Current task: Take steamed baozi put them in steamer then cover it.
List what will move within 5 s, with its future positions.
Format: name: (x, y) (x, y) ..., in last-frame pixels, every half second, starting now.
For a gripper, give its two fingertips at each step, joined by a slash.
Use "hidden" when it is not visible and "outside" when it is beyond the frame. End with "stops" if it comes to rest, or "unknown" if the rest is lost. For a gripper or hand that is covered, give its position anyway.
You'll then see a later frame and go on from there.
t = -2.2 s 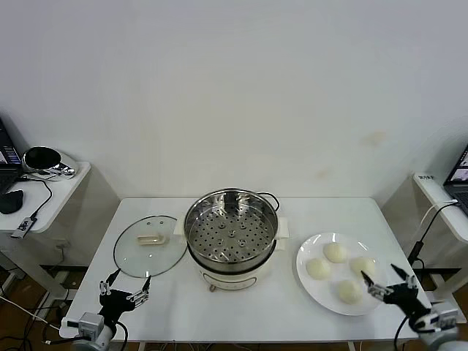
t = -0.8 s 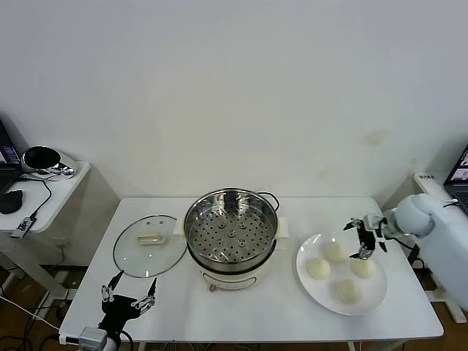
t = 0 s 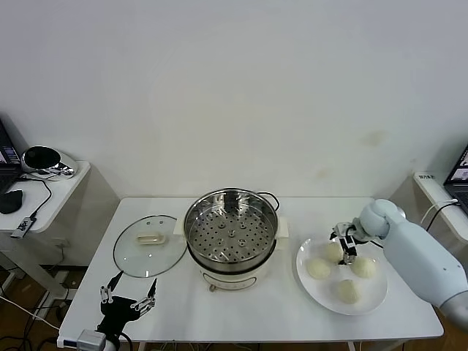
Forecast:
white baozi: (335, 252) (334, 252) (333, 241) (313, 204) (265, 175) (241, 185) (234, 196) (232, 206) (230, 209) stops
robot's right gripper: (333, 241)/(340, 265) (335, 244)/(340, 263) (337, 238)/(341, 254) (312, 191)/(317, 207) (256, 169)/(267, 184) (230, 181)/(250, 192) (226, 196)/(247, 202) (226, 206)/(246, 212) (220, 207)/(243, 215) (219, 179)/(242, 193) (279, 172)/(293, 197)

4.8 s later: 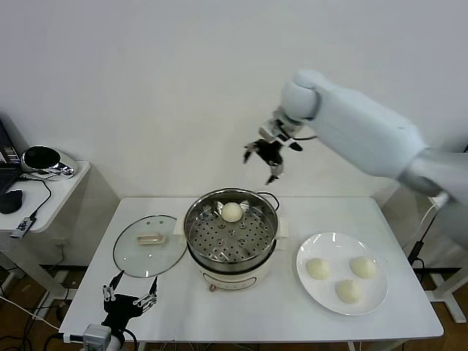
white baozi: (318, 268) (318, 268) (318, 268) (318, 269) (317, 269) (317, 269) (317, 250) (317, 226) (284, 202) (252, 213) (219, 224)
robot's left gripper: (124, 270)/(156, 276) (131, 275)/(163, 281) (129, 277)/(161, 283) (129, 280)/(160, 285) (129, 282)/(160, 287) (130, 283)/(161, 288) (130, 284)/(161, 289) (134, 279)/(165, 284) (132, 274)/(164, 279) (131, 271)/(163, 275) (131, 268)/(163, 271)
robot's right gripper: (254, 166)/(272, 187) (309, 201)/(316, 228) (320, 239)/(325, 265) (321, 254)/(324, 280) (319, 257)/(322, 282) (320, 258)/(322, 282) (322, 259)/(324, 276) (324, 222)/(325, 240) (276, 192)/(277, 210) (234, 203)/(235, 220) (217, 218)/(218, 235)

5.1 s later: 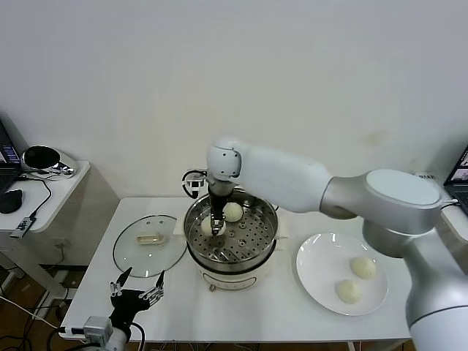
white baozi: (350, 291) (350, 291) (350, 291) (350, 291) (350, 291) (350, 291) (350, 291) (350, 291) (350, 291) (348, 270) (306, 214)
robot's left gripper: (132, 268)/(164, 271) (135, 267)/(167, 270) (135, 267)/(166, 270) (133, 269)/(165, 273) (133, 274)/(166, 279) (133, 277)/(165, 281) (135, 278)/(167, 283) (135, 279)/(167, 284) (136, 279)/(168, 284) (139, 277)/(171, 282) (138, 275)/(170, 280)
robot's right gripper: (215, 220)/(216, 237) (210, 220)/(211, 242) (225, 206)/(228, 231) (293, 200)/(298, 227) (332, 243)/(339, 271) (342, 269)/(351, 296) (347, 276)/(356, 302) (349, 280)/(358, 306) (350, 285)/(356, 303) (351, 268)/(355, 286) (307, 201)/(313, 217)

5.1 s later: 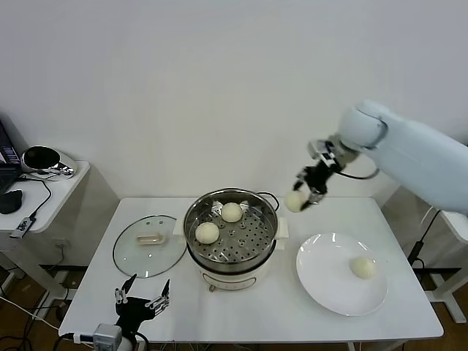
white baozi: (296, 201) (257, 200) (242, 217) (234, 239) (229, 250) stops
robot's right gripper: (292, 195)/(300, 211) (245, 194)/(263, 204) (233, 221)/(252, 222) (225, 243)/(244, 241) (220, 254)/(240, 251) (216, 236)/(246, 237) (265, 180)/(284, 202) (337, 205)/(345, 230) (359, 241)/(365, 266) (360, 251)/(368, 276) (361, 255)/(369, 279)

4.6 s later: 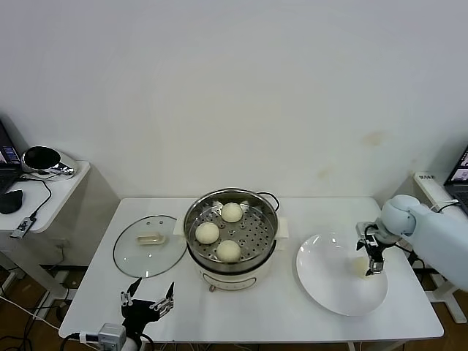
white baozi: (363, 267) (363, 267) (363, 266) (363, 262) (348, 244) (299, 216) (261, 212) (253, 220) (253, 228) stops
robot's left gripper: (142, 278)/(174, 282) (143, 278)/(174, 282) (143, 278)/(175, 283) (144, 278)/(175, 282) (145, 272)/(177, 277) (140, 267)/(172, 272) (139, 265)/(172, 270) (139, 266)/(172, 270) (141, 268)/(173, 272) stops
robot's right gripper: (361, 252)/(369, 277) (361, 255)/(369, 279) (362, 259)/(369, 280) (365, 258)/(371, 275) (349, 236)/(354, 254) (299, 205)/(304, 223) (258, 205)/(263, 223) (253, 214)/(258, 231) (253, 223)/(257, 239) (254, 212)/(260, 235) (268, 203)/(274, 227)

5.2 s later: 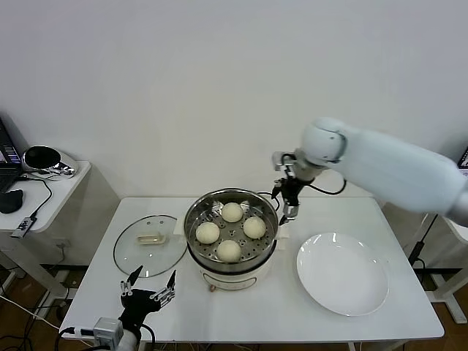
robot's left gripper: (143, 266)/(176, 271) (141, 259)/(173, 262) (129, 254)/(163, 256) (121, 247)/(154, 254) (122, 235)/(142, 250) (141, 230)/(150, 247) (143, 223)/(150, 240) (139, 219)/(146, 237) (138, 214)/(145, 232) (137, 213)/(145, 230) (141, 218)/(144, 227)
robot's right gripper: (277, 200)/(282, 225) (306, 177)/(300, 205) (333, 155)/(309, 176) (373, 220)/(344, 222) (389, 254)/(359, 250) (392, 264)/(362, 259) (396, 266)/(365, 261) (396, 268)/(366, 263) (396, 269)/(366, 264) stops

